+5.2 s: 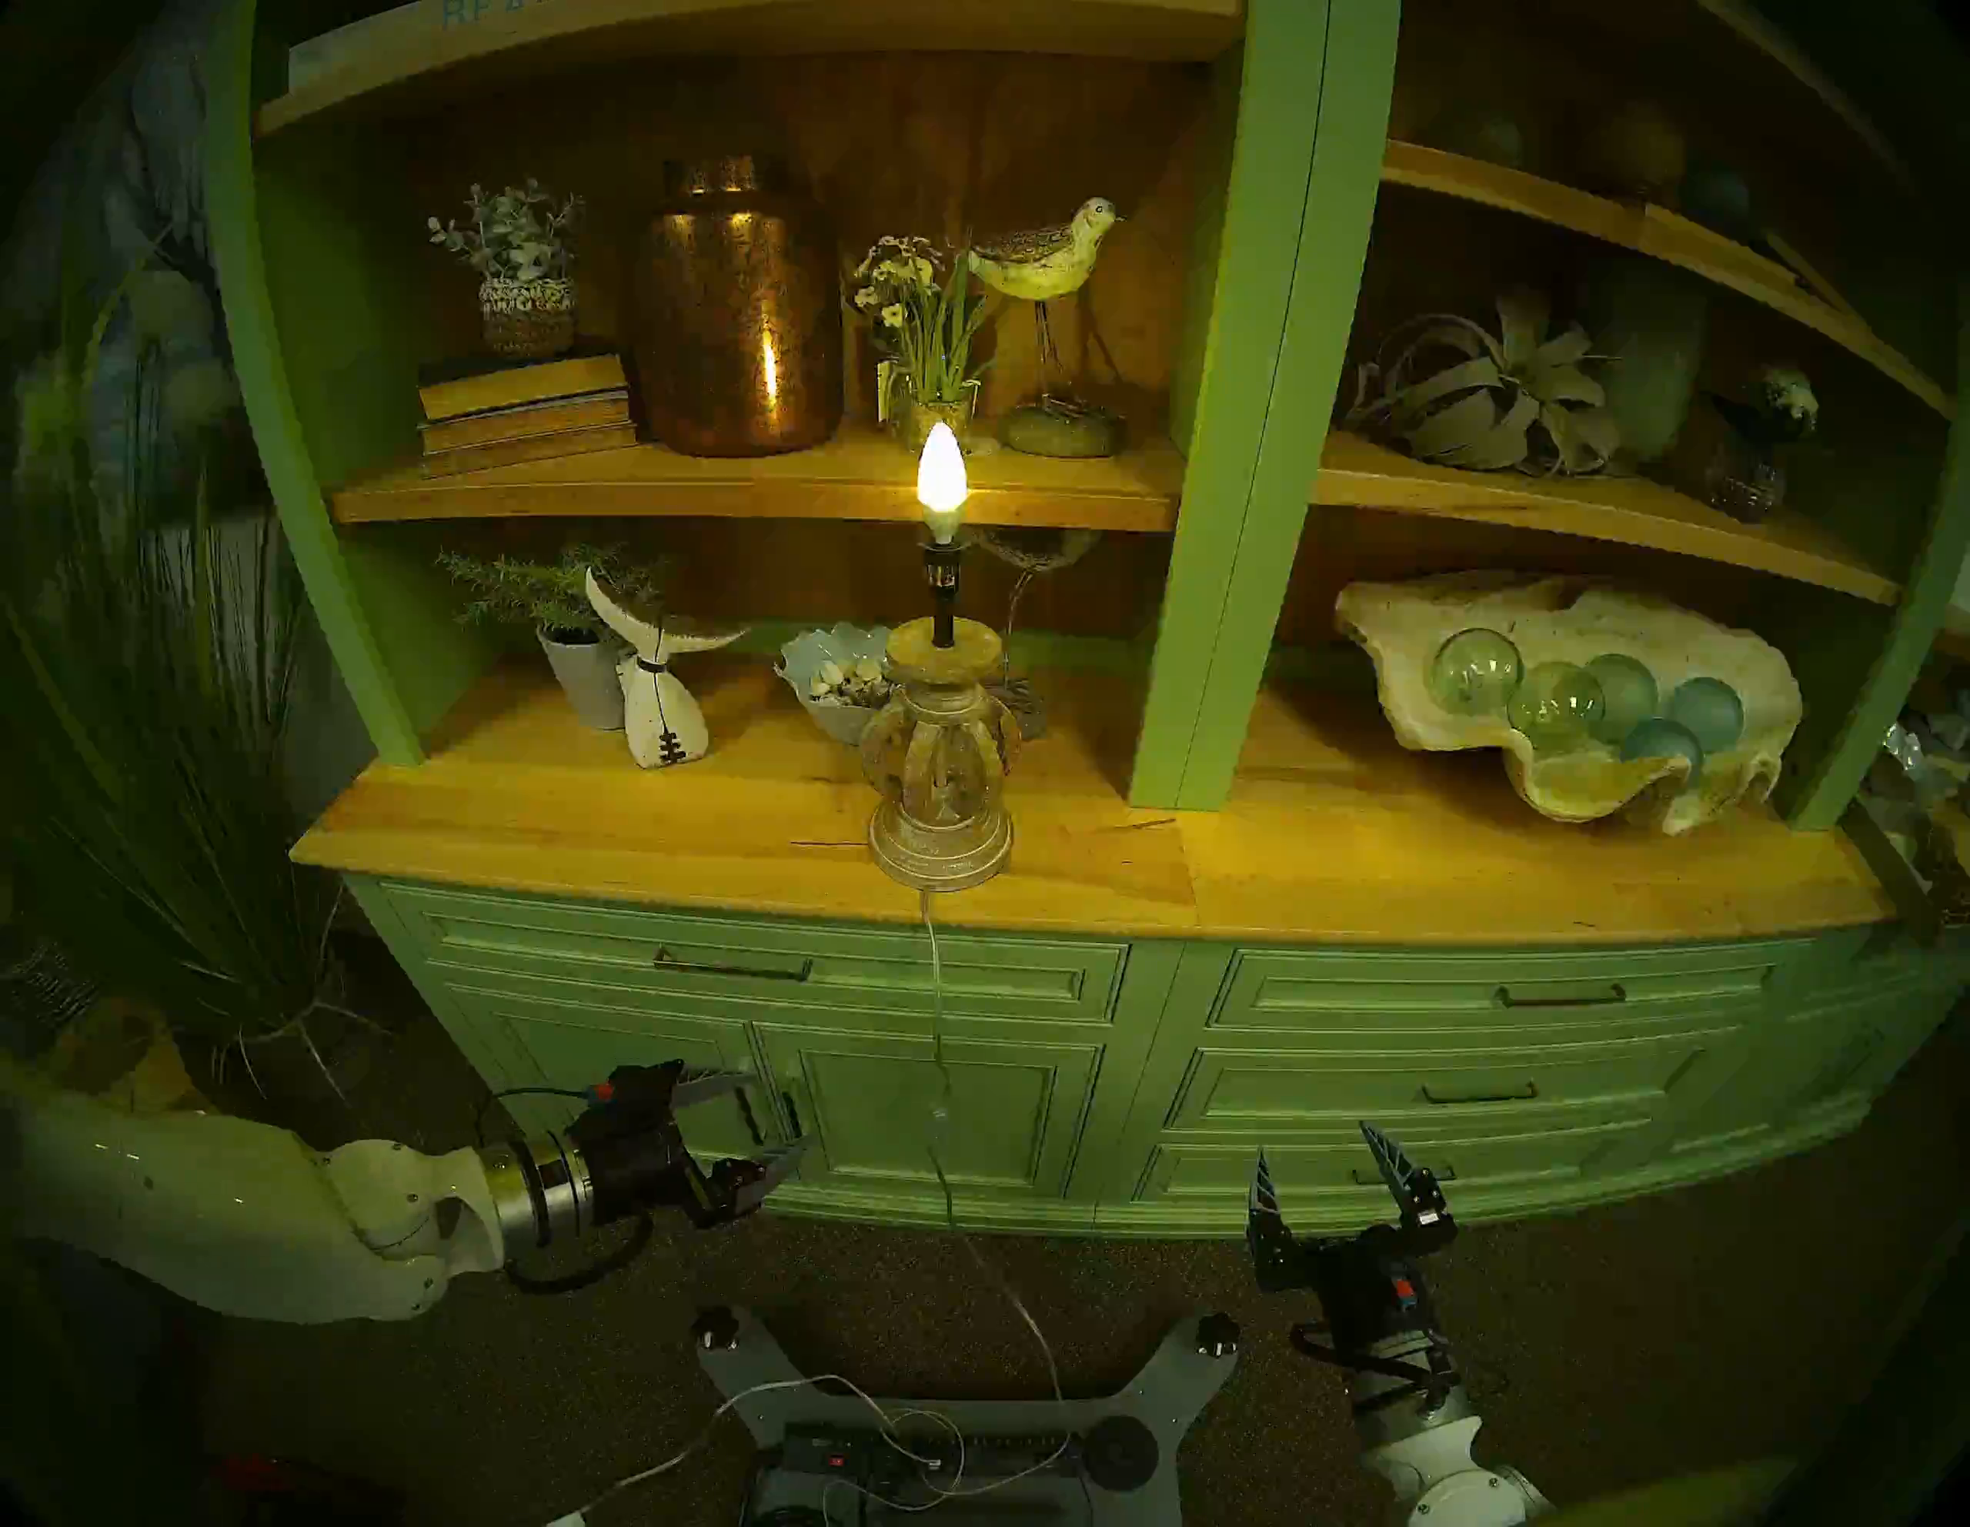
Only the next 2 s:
robot's left gripper: [714, 1091]/[763, 1150] [736, 1140]/[798, 1181] [746, 1094]/[816, 1125] [745, 1111]/[824, 1137] [669, 1146]/[758, 1167]

